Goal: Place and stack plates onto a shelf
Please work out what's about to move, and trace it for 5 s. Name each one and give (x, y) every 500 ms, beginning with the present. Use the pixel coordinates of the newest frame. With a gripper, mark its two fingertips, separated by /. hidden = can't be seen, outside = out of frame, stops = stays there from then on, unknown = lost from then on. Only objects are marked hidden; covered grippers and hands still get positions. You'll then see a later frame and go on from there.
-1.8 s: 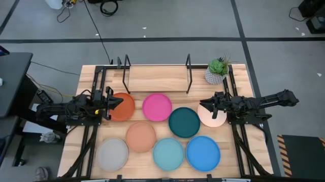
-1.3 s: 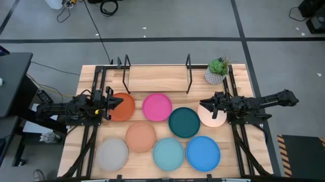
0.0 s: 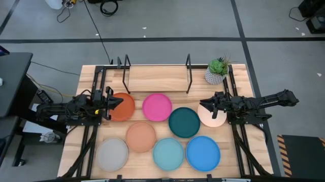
dark teal plate: (184, 122) (184, 122) (184, 122) (184, 122) (184, 122) (184, 122) (184, 122) (184, 122) (180, 121) (174, 110) (166, 94)
robot's left gripper: (123, 99)/(123, 100) (123, 99)/(123, 100) (122, 98)/(122, 98) (120, 97)/(120, 97) (120, 93)/(120, 93) (120, 91)/(121, 94) (120, 90)/(122, 95) (120, 90)/(122, 95) (121, 91)/(122, 95) (122, 92)/(123, 96) (124, 94)/(125, 98)
robot's right gripper: (200, 103)/(200, 101) (200, 104)/(200, 102) (197, 107)/(197, 104) (190, 119)/(189, 116) (185, 132)/(184, 129) (182, 141)/(181, 133) (183, 139)/(183, 134) (185, 139)/(185, 137) (185, 137)/(185, 136) (178, 126)/(178, 125) (169, 108)/(169, 108)

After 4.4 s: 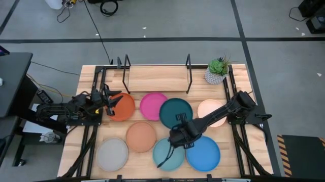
dark teal plate: (176, 114) (168, 97) (168, 82) (170, 76) stops
magenta plate: (155, 106) (155, 106) (155, 106) (155, 106) (155, 106) (155, 106) (155, 106) (155, 106) (157, 106) (159, 109) (162, 97)
robot's right gripper: (180, 129)/(180, 128) (170, 112)/(170, 111) (170, 95)/(170, 94) (171, 90)/(171, 89) (172, 91)/(172, 89) (170, 109)/(167, 104) (168, 116)/(164, 111) (168, 115)/(166, 111) (168, 115)/(167, 114) (169, 121)/(168, 120) (165, 120)/(165, 119)

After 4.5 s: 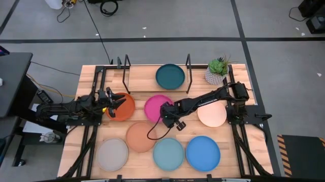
magenta plate: (159, 109) (162, 97) (164, 85) (167, 74) (169, 76) stops
robot's right gripper: (169, 121)/(168, 120) (165, 120)/(165, 119) (162, 100)/(162, 99) (168, 87)/(168, 86) (170, 90)/(170, 89) (171, 90)/(171, 87) (169, 100)/(169, 97) (173, 118)/(173, 114) (194, 119)/(194, 116) (198, 122)/(199, 120) (201, 125)/(202, 122)

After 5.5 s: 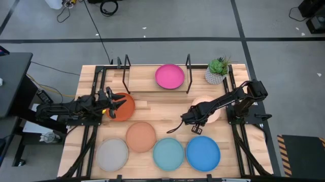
cream plate: (206, 109) (189, 109) (172, 108) (155, 96) (145, 87) (145, 80) (152, 79) (158, 83) (159, 88) (158, 91) (155, 91)
robot's left gripper: (126, 96)/(126, 100) (126, 96)/(126, 100) (125, 96)/(126, 100) (125, 95)/(125, 99) (124, 94)/(125, 98) (122, 96)/(122, 100) (130, 88)/(131, 93) (144, 88)/(145, 95) (152, 88)/(152, 96) (151, 91)/(150, 96) (151, 95)/(150, 97)
robot's right gripper: (201, 123)/(201, 122) (195, 125)/(195, 125) (180, 124)/(180, 124) (159, 108)/(159, 108) (153, 102)/(153, 102) (149, 92)/(149, 92) (159, 92)/(159, 92) (169, 94)/(169, 94) (170, 100)/(170, 100) (169, 102)/(169, 102) (168, 99)/(166, 97)

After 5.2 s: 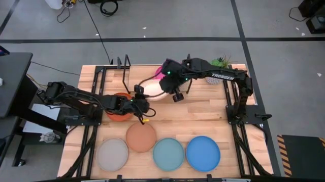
cream plate: (154, 90) (145, 79) (141, 75) (143, 78) stops
dark orange plate: (120, 107) (120, 107) (120, 107) (120, 107) (120, 107) (120, 107) (120, 107) (120, 106) (119, 106) (129, 113) (146, 97)
robot's left gripper: (149, 95)/(149, 97) (144, 86)/(145, 88) (142, 83)/(143, 84) (145, 86)/(145, 88) (145, 84)/(147, 90) (145, 105)/(147, 111) (131, 111)/(134, 116) (126, 112)/(129, 117) (126, 120)/(126, 120) (130, 126)/(130, 126) (141, 109)/(141, 110)
robot's right gripper: (164, 93)/(162, 88) (167, 80)/(166, 74) (171, 89)/(171, 83) (174, 91)/(174, 85) (172, 94)/(172, 88) (171, 103)/(171, 97) (169, 108)/(169, 103) (168, 107)/(167, 102) (168, 108)/(167, 102) (169, 107)/(168, 102) (176, 106)/(176, 100)

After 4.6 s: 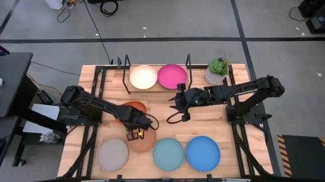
dark orange plate: (131, 114) (150, 93) (166, 83) (171, 76) stops
salmon plate: (141, 137) (141, 137) (141, 137) (141, 137) (141, 137) (141, 137) (141, 137) (141, 137) (140, 134) (140, 132) (145, 108)
robot's left gripper: (132, 125)/(132, 126) (144, 107)/(144, 107) (155, 93)/(155, 94) (161, 84)/(161, 84) (164, 80)/(162, 85) (152, 104)/(151, 108) (148, 131)/(147, 136) (146, 144)/(147, 149) (146, 148)/(147, 152) (141, 147)/(141, 147) (142, 125)/(142, 125)
robot's right gripper: (170, 106)/(169, 101) (177, 107)/(176, 101) (179, 108)/(178, 102) (179, 108)/(179, 103) (180, 108)/(180, 102) (180, 109)/(180, 103) (178, 106)/(178, 101) (176, 103)/(176, 97) (175, 102)/(175, 96) (175, 101)/(175, 96) (177, 105)/(176, 100)

